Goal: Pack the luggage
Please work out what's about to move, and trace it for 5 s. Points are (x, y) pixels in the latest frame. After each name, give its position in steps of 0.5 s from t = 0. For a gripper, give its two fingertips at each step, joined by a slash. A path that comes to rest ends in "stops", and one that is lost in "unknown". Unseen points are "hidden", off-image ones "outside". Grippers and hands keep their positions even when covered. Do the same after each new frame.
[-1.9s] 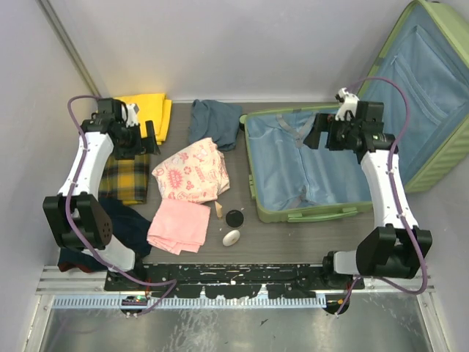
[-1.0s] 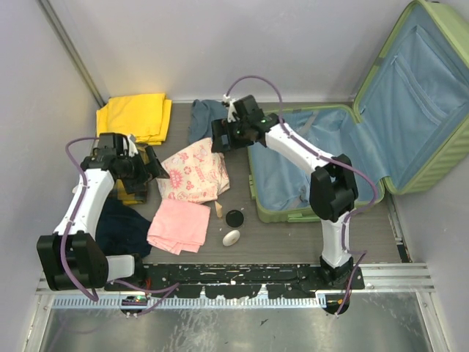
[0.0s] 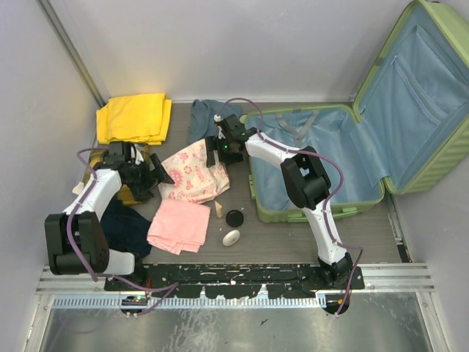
pink floral cloth: (193, 173) (193, 173) (192, 162) (206, 127) (265, 129) (286, 140) (284, 144) stops
yellow plaid cloth: (116, 175) (116, 175) (116, 175) (116, 175) (116, 175) (116, 175) (116, 175) (116, 175) (116, 175) (121, 175) (141, 179)
robot's left gripper: (154, 195)/(172, 181) (163, 195)/(175, 187) (169, 172)/(170, 172) (175, 132)/(176, 132) (241, 130)/(242, 131) (267, 144)/(268, 144) (249, 130)/(269, 134) (193, 120)/(216, 120) (137, 142)/(160, 140) (129, 161)/(151, 162) (154, 174)/(169, 179)
robot's right gripper: (208, 167)/(226, 164) (204, 167)/(217, 166) (202, 158)/(203, 158) (216, 119)/(217, 119) (286, 121)/(288, 122) (310, 136)/(311, 136) (301, 144)/(303, 144) (294, 142)/(296, 142) (290, 135)/(309, 140) (294, 126)/(315, 129) (292, 118)/(312, 121)

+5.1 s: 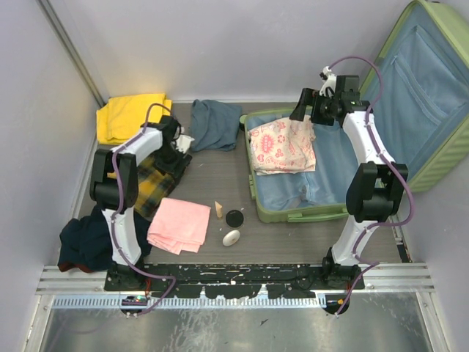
yellow plaid cloth: (147, 180) (176, 173) (177, 173) (177, 173) (177, 173) (176, 169) (180, 147) (228, 121) (277, 144) (294, 177) (292, 180)
robot's left gripper: (166, 175)/(179, 182) (191, 178)/(194, 190) (152, 161)/(172, 164) (133, 188)/(153, 175) (139, 192)/(156, 179) (153, 182)/(156, 179) (155, 147)/(156, 147) (205, 116)/(206, 116) (260, 148)/(261, 149) (271, 177)/(272, 177) (262, 173)/(275, 183)
robot's right gripper: (290, 118)/(310, 121) (261, 122)/(280, 123) (212, 134)/(231, 132) (190, 162)/(208, 158) (191, 165)/(209, 161) (189, 168)/(194, 167) (194, 145)/(195, 144) (244, 110)/(245, 110) (298, 145)/(299, 145) (308, 174)/(310, 174) (303, 180)/(307, 179)

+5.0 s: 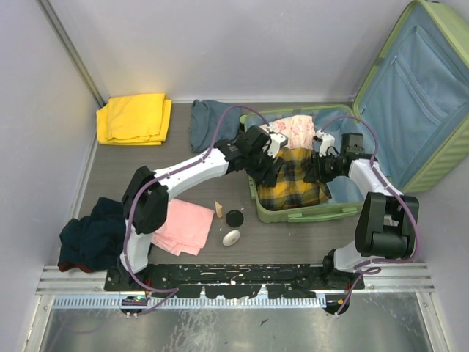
slate blue cloth: (215, 125) (215, 125) (215, 125) (215, 126) (215, 128) (212, 138) (191, 156) (186, 160) (186, 160) (180, 164) (180, 164)
robot's left gripper: (263, 174)/(275, 183) (234, 147)/(254, 158) (202, 135)/(224, 140) (184, 132)/(205, 134) (198, 123)/(216, 127) (202, 138)/(216, 147) (176, 157)/(182, 171) (178, 142)/(185, 159) (201, 161)/(205, 176) (175, 163)/(180, 181) (137, 174)/(157, 169)
robot's right gripper: (304, 180)/(307, 179) (304, 173)/(322, 165) (278, 158)/(291, 148) (268, 175)/(280, 167) (274, 154)/(288, 144) (275, 152)/(291, 144) (270, 146)/(285, 139) (260, 140)/(276, 135) (250, 137)/(267, 133) (225, 142)/(242, 139) (204, 152)/(221, 151)

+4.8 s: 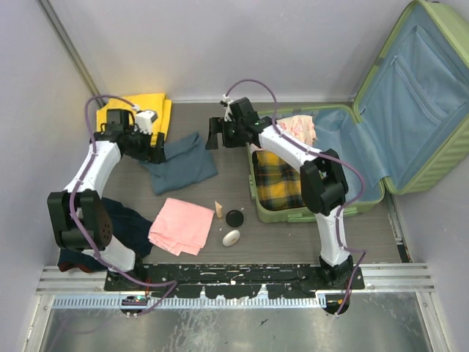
slate blue cloth: (180, 164) (180, 164) (180, 165) (184, 160) (220, 131) (296, 131) (347, 154) (356, 165) (351, 171) (346, 175) (345, 176)
robot's left gripper: (146, 154)/(166, 159) (140, 185)/(157, 176) (148, 180)/(160, 172) (164, 174)/(165, 174) (191, 132)/(192, 132) (276, 147)/(277, 147) (331, 171)/(332, 171) (325, 178)/(338, 187) (264, 132)/(284, 139) (228, 127)/(249, 133) (187, 121)/(208, 121)
robot's right gripper: (208, 148)/(226, 146) (203, 155)/(219, 155) (192, 157)/(206, 157) (195, 159)/(196, 159) (223, 110)/(225, 110) (315, 122)/(318, 122) (368, 144)/(371, 144) (372, 155)/(375, 154) (357, 163)/(360, 162) (327, 181)/(346, 174) (332, 181)/(340, 180)

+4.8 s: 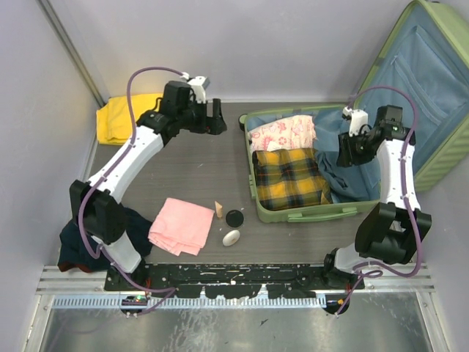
plain pink towel: (181, 227) (181, 227) (181, 227) (181, 229) (180, 221) (183, 194) (194, 173) (205, 171) (211, 172) (246, 148) (302, 123)
robot's left gripper: (205, 124)/(226, 126) (164, 135)/(183, 134) (172, 180)/(180, 189) (177, 202)/(179, 212) (169, 209)/(170, 210) (163, 170)/(164, 171) (168, 142)/(169, 144) (193, 156)/(193, 157) (197, 158)/(197, 160) (193, 133)/(202, 163) (197, 130)/(210, 157)
robot's right gripper: (336, 165)/(346, 162) (331, 193)/(338, 192) (334, 171)/(353, 168) (326, 154)/(346, 149) (304, 149)/(324, 144) (281, 141)/(298, 135) (245, 151)/(257, 133) (203, 171)/(211, 142) (208, 163)/(210, 159) (238, 140)/(239, 139) (316, 116)/(317, 115)

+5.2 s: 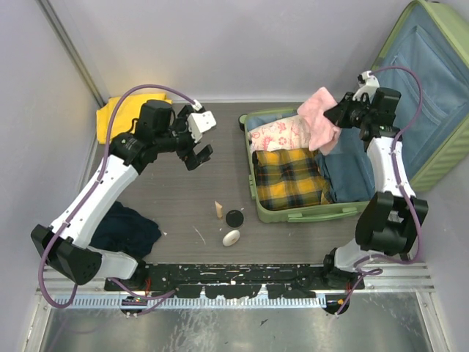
plain pink towel: (320, 120) (326, 129) (332, 136) stops
plain yellow cloth: (133, 120) (133, 120) (133, 120) (133, 120) (133, 120) (133, 120) (146, 133) (176, 167) (174, 171) stops
robot's left gripper: (198, 131)/(210, 157) (197, 136)/(209, 161) (193, 135)/(206, 160) (175, 129)/(195, 144) (151, 125)/(172, 130) (150, 132)/(164, 137) (161, 146)/(162, 147) (164, 196)/(164, 198) (153, 178)/(161, 193) (137, 184)/(153, 183) (132, 194)/(148, 185)
robot's right gripper: (325, 114)/(326, 114) (333, 126)/(334, 126) (327, 129)/(343, 130) (334, 110)/(357, 107) (315, 113)/(338, 107) (299, 119)/(322, 113) (288, 122)/(309, 116) (257, 131)/(276, 123) (211, 150)/(227, 143) (200, 156)/(214, 152) (192, 167)/(203, 162)

